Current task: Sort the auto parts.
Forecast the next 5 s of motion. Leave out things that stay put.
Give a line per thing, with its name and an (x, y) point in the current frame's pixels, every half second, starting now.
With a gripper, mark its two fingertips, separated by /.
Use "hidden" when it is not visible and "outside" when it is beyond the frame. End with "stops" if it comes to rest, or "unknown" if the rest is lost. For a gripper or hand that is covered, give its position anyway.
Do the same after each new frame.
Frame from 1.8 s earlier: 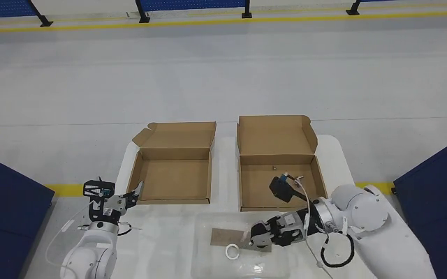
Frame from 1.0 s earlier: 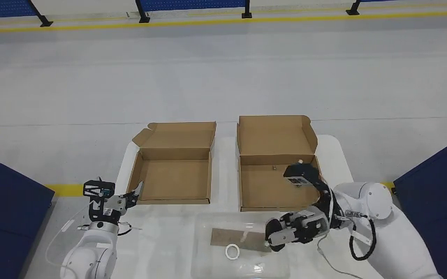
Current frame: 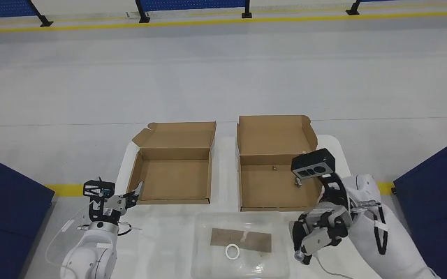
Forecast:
small metal nut: (299, 256) (305, 257) (323, 232) (327, 219) (330, 205) (330, 198) (324, 200) (318, 202) (326, 201) (284, 190) (269, 182)
robot's right gripper: (301, 252)/(299, 252) (308, 252)/(306, 252) (325, 227)/(322, 228) (322, 216)/(320, 217) (327, 197)/(324, 198) (326, 190)/(323, 192) (294, 198)/(291, 198) (319, 197)/(317, 198) (326, 196)/(324, 197) (286, 186)/(285, 187) (266, 189)/(265, 189)

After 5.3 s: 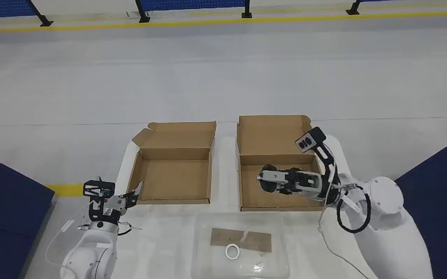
small metal nut: (259, 178) (265, 170) (271, 162) (275, 159) (274, 161) hidden hidden hidden hidden hidden hidden
robot's right gripper: (259, 176)/(259, 176) (265, 171)/(265, 171) (275, 154)/(276, 155) (272, 159)/(272, 160) (273, 161)/(274, 161) (271, 163)/(271, 163) (271, 166)/(272, 166) (271, 171)/(272, 171) (272, 174)/(273, 174) stops

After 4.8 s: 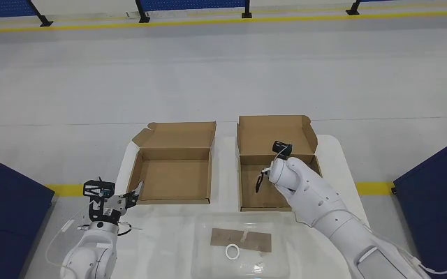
robot's left gripper: (101, 177)/(146, 182) (101, 177)/(146, 182) (101, 177)/(146, 182) (101, 177)/(146, 182) (101, 177)/(146, 182) (101, 177)/(146, 182) (101, 177)/(146, 182) (101, 177)/(146, 182) (101, 177)/(146, 182) (127, 177)/(168, 195) (159, 184)/(189, 219)
robot's right gripper: (272, 175)/(272, 175) (267, 173)/(276, 176) (257, 168)/(286, 179) (256, 171)/(287, 184) (258, 175)/(287, 187) (269, 188)/(284, 200) (296, 210)/(289, 218) (308, 222)/(296, 227) stops

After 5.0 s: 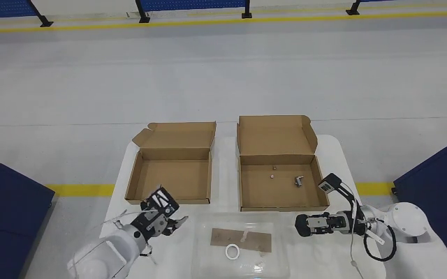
robot's left gripper: (159, 184)/(189, 219) (180, 199)/(200, 243) (211, 224)/(225, 276) (214, 227)/(228, 278) (230, 227)/(241, 278) (233, 228)/(243, 277) (232, 224)/(242, 269) (228, 223)/(239, 266) (228, 224)/(239, 265) (230, 235)/(235, 254) (231, 239)/(234, 252)

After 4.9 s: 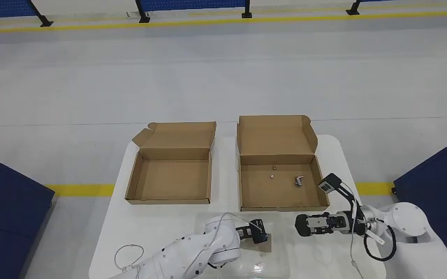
white ring: hidden hidden hidden hidden (246, 248) (256, 245) (260, 236) (260, 228) (255, 225) (254, 223) (251, 234)
robot's left gripper: (231, 239)/(234, 253) (232, 243)/(233, 251) (232, 243)/(233, 253) (236, 244)/(236, 245) (246, 241)/(247, 242) (259, 240)/(259, 241) (265, 223)/(265, 224) (262, 213)/(262, 214) (252, 210)/(252, 212) (260, 217)/(260, 219) (257, 226)/(257, 228)

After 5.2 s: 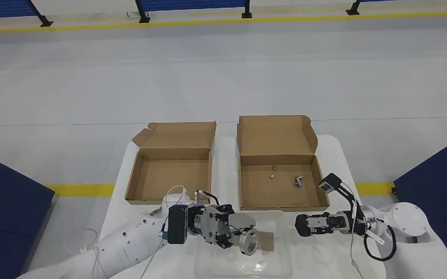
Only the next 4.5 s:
white ring: (249, 241) (245, 236) (237, 228) (231, 229) (216, 231) (209, 216) (194, 203) (210, 207) (194, 207) (200, 208)
robot's left gripper: (254, 231)/(254, 233) (249, 224)/(250, 226) (236, 208)/(236, 210) (232, 216)/(232, 219) (220, 218)/(221, 221) (214, 202)/(215, 205) (193, 185)/(193, 188) (212, 192)/(212, 194) (196, 190)/(196, 193) (209, 195)/(209, 197)

